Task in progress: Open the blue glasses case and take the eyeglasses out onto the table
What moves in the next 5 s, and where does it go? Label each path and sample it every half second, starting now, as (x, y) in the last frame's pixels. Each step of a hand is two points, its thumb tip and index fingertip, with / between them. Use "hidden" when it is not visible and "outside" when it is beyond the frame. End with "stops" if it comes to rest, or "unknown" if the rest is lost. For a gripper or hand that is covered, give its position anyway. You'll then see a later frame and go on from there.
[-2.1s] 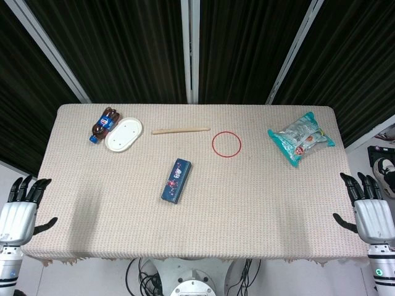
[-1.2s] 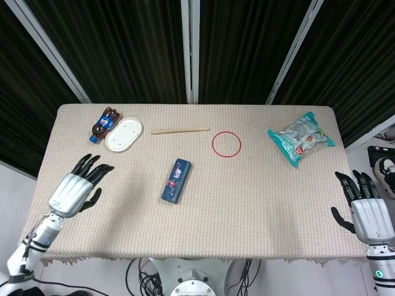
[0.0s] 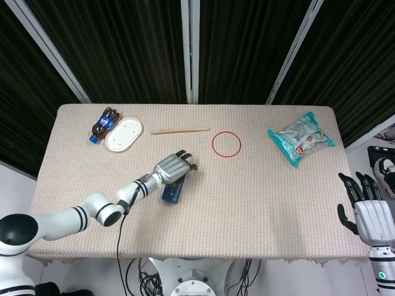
blue glasses case: (175, 181) (162, 181) (159, 181) (159, 181) (158, 179) (155, 174) (152, 168) (151, 162) (151, 160) (153, 162) (159, 171)
thin-framed eyeglasses: hidden hidden hidden hidden hidden hidden hidden (151, 167) (151, 167) (152, 169) (155, 178)
left robot hand: (180, 178)/(197, 168) (150, 176)/(165, 162) (145, 188)/(165, 164) (150, 192)/(166, 167) (149, 189)/(162, 168) (146, 184)/(158, 164) (142, 171)/(154, 151) (141, 157)/(151, 140) (147, 163)/(156, 149) (155, 181)/(166, 167) (157, 189)/(167, 180)
right robot hand: (339, 205)/(339, 173) (335, 203)/(333, 172) (330, 204)/(330, 172) (331, 205)/(331, 173) (333, 205)/(334, 173) (333, 206)/(334, 174) (333, 208)/(334, 175) (335, 208)/(337, 175) (336, 207)/(337, 175) (334, 207)/(336, 175) (333, 207)/(334, 176)

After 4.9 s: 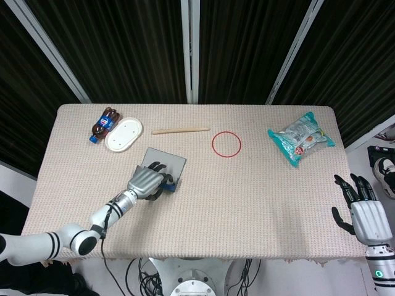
blue glasses case: (160, 170) (157, 177) (157, 177) (180, 188) (189, 199) (189, 199) (189, 199) (188, 200) (182, 201) (164, 199) (160, 194)
thin-framed eyeglasses: (156, 177) (150, 183) (150, 183) (169, 191) (179, 197) (179, 197) (179, 197) (178, 197) (174, 195) (164, 189) (162, 186)
left robot hand: (161, 190)/(172, 181) (139, 187)/(149, 176) (128, 177)/(134, 160) (154, 175)/(164, 157) (170, 189)/(189, 158) (176, 204)/(194, 177) (177, 214)/(195, 186) (175, 214)/(193, 188) (165, 207)/(183, 179) (154, 184)/(166, 161) (159, 184)/(170, 166)

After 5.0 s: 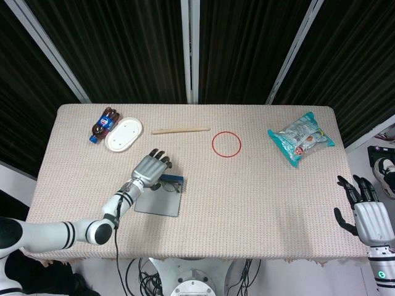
blue glasses case: (160, 194) (160, 194) (160, 194) (159, 194) (162, 188) (167, 176) stops
thin-framed eyeglasses: (162, 186) (162, 186) (162, 186) (162, 185) (164, 178) (166, 171) (159, 184) (157, 190) stops
left robot hand: (159, 184)/(170, 166) (162, 182)/(169, 172) (162, 182)/(168, 173) (162, 181)/(167, 173) (164, 175)/(168, 167) (167, 164)/(173, 153) (171, 164)/(181, 143) (172, 171)/(181, 153) (154, 190)/(159, 179) (156, 191)/(158, 183) (155, 191)/(157, 186)

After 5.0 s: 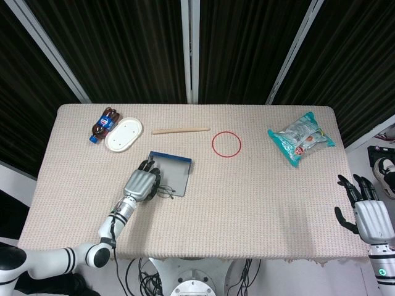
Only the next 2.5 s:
thin-framed eyeglasses: (156, 191) (156, 189) (153, 195) (149, 211) (157, 210) (157, 210)
left robot hand: (155, 191)/(157, 186) (154, 190)/(156, 186) (151, 196)/(153, 191) (144, 209)/(147, 197) (122, 202)/(123, 162) (48, 185)/(33, 150)
right robot hand: (336, 207)/(338, 176) (337, 207)/(339, 175) (337, 206)/(339, 175) (335, 206)/(337, 174) (340, 205)/(342, 173) (344, 202)/(349, 169)

